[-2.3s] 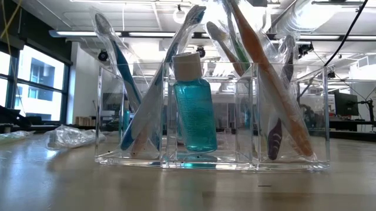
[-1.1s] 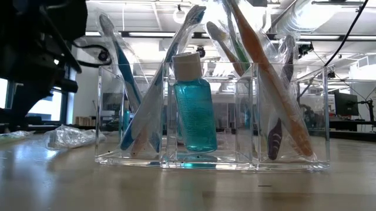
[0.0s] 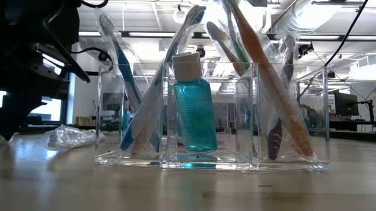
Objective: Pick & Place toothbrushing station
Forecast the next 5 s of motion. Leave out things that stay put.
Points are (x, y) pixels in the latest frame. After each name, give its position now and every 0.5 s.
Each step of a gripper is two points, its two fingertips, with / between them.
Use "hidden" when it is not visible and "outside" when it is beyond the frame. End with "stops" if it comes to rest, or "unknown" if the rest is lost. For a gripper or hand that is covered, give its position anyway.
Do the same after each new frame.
green and white wrapped toothbrush: (1, 144) (1, 141) (8, 140) (18, 141) (14, 143) (7, 127) (3, 114) hidden (55, 7) (139, 5) (149, 19)
crumpled clear plastic wrapper: (73, 137) (73, 137) (76, 137) (81, 138) (87, 138) stops

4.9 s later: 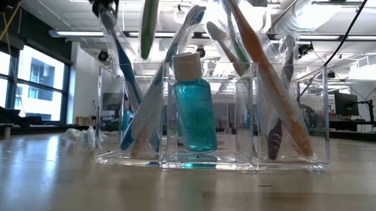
green and white wrapped toothbrush: (151, 15) (143, 35) (137, 50) (134, 59) (134, 68) (147, 75) stops
left gripper: outside outside (152, 12)/(148, 17) (149, 19)/(146, 25) (146, 24)/(145, 32) (144, 16)/(149, 29) (141, 0)/(147, 0) outside outside outside outside

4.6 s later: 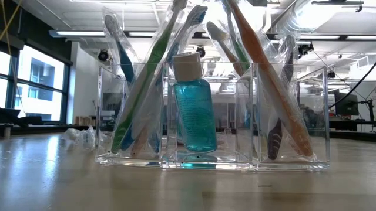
left gripper: outside outside outside (106, 44)/(116, 40) (107, 52)/(121, 48) (109, 60)/(126, 56) (108, 72)/(129, 66) (109, 88)/(133, 83) (113, 102)/(136, 97) (115, 107)/(136, 103) (117, 109)/(136, 106)
right gripper: outside outside outside (247, 3)/(252, 10) (245, 2)/(250, 12) (244, 1)/(248, 14) (246, 2)/(249, 15) (247, 3)/(250, 15) (248, 5)/(252, 17) (250, 7)/(253, 19) (251, 9)/(255, 22)

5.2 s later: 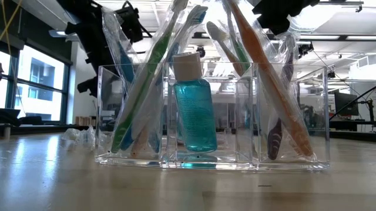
small blue mouthwash bottle: hidden hidden hidden (136, 18) hidden hidden hidden (189, 1) (201, 16) (203, 26) (199, 44)
left gripper: (117, 109)/(135, 107) (122, 108)/(131, 107) (122, 105)/(131, 104) (126, 33)/(139, 33) outside outside outside outside outside (186, 4)/(214, 0) (184, 14)/(212, 11)
right gripper: (252, 11)/(256, 23) (252, 11)/(256, 23) (253, 12)/(257, 24) (257, 12)/(257, 24) (258, 12)/(257, 25) (259, 11)/(257, 24) (261, 9)/(257, 24) (261, 7)/(255, 23) (264, 5)/(256, 23) (266, 1)/(262, 14) (265, 1)/(262, 13)

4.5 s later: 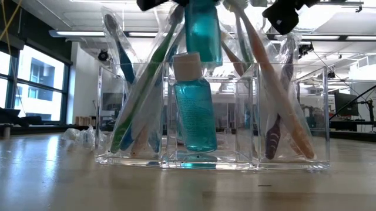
small blue mouthwash bottle: (203, 26) (199, 44) (195, 61) (192, 79) stops
left gripper: (186, 4)/(214, 0) (184, 14)/(212, 11) (182, 24)/(211, 22) (180, 34)/(209, 33) outside outside outside (160, 35)/(179, 32) (162, 44)/(183, 40) (166, 50)/(186, 46) (177, 49)/(194, 46)

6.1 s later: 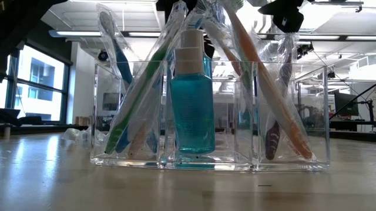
left gripper: (194, 57)/(210, 56) (195, 57)/(210, 56) (196, 57)/(211, 56) (197, 58)/(212, 56) (198, 60)/(214, 57) (200, 62)/(217, 58) (202, 64)/(220, 59) (210, 75)/(228, 71) (211, 76)/(230, 73) (210, 78)/(227, 75) (209, 80)/(223, 77)
right gripper: (263, 0)/(258, 11) (263, 0)/(258, 11) (263, 0)/(258, 11) (263, 0)/(258, 11) (263, 0)/(258, 11) (264, 0)/(259, 10) (265, 0)/(262, 7) (267, 0)/(264, 3) stops

